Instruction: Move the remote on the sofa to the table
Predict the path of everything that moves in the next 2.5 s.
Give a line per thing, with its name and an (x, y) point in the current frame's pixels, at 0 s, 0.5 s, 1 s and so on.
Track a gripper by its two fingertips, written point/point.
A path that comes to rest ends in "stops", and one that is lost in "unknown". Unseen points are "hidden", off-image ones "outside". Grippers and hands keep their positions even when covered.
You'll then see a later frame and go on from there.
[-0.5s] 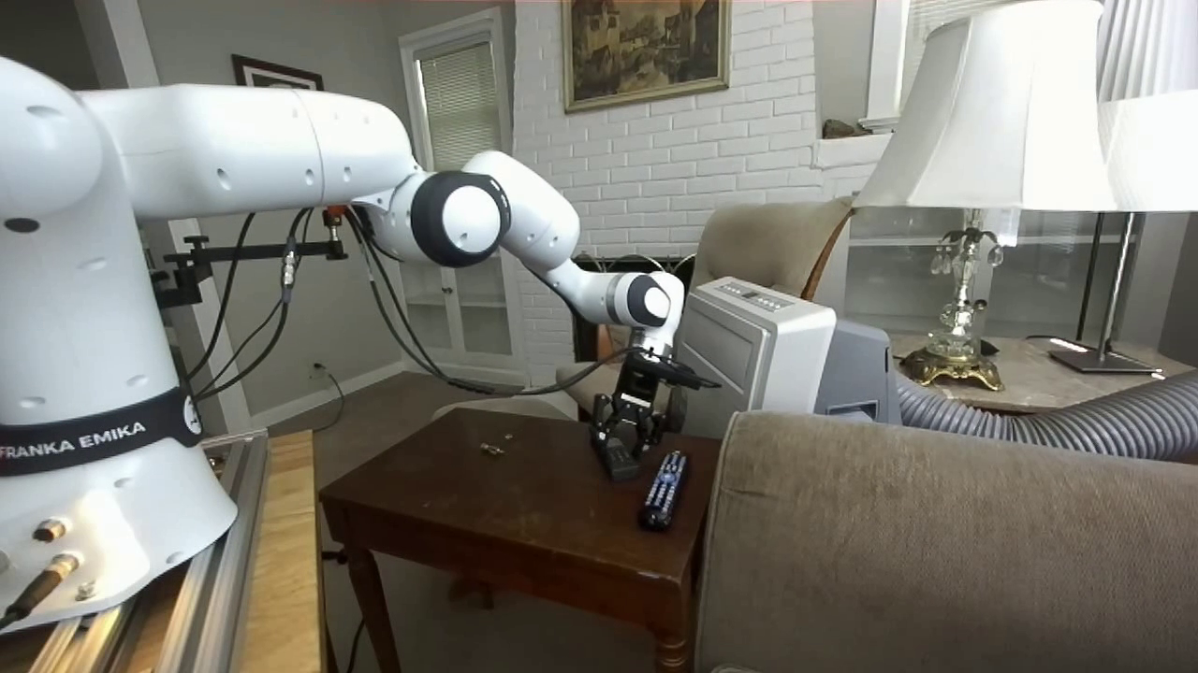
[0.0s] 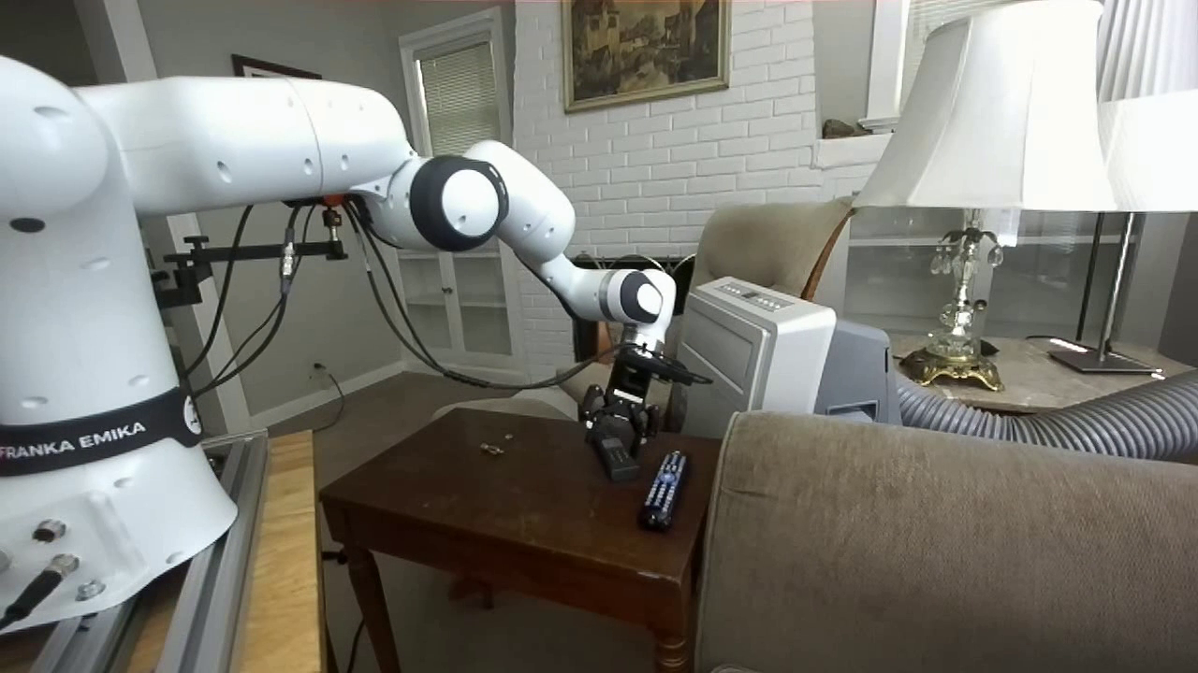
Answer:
gripper: (632, 456)/(591, 444) (653, 375)/(613, 375) (665, 305)/(623, 309) (672, 277)/(624, 280) (664, 272)/(615, 273) (650, 268)/(601, 269)

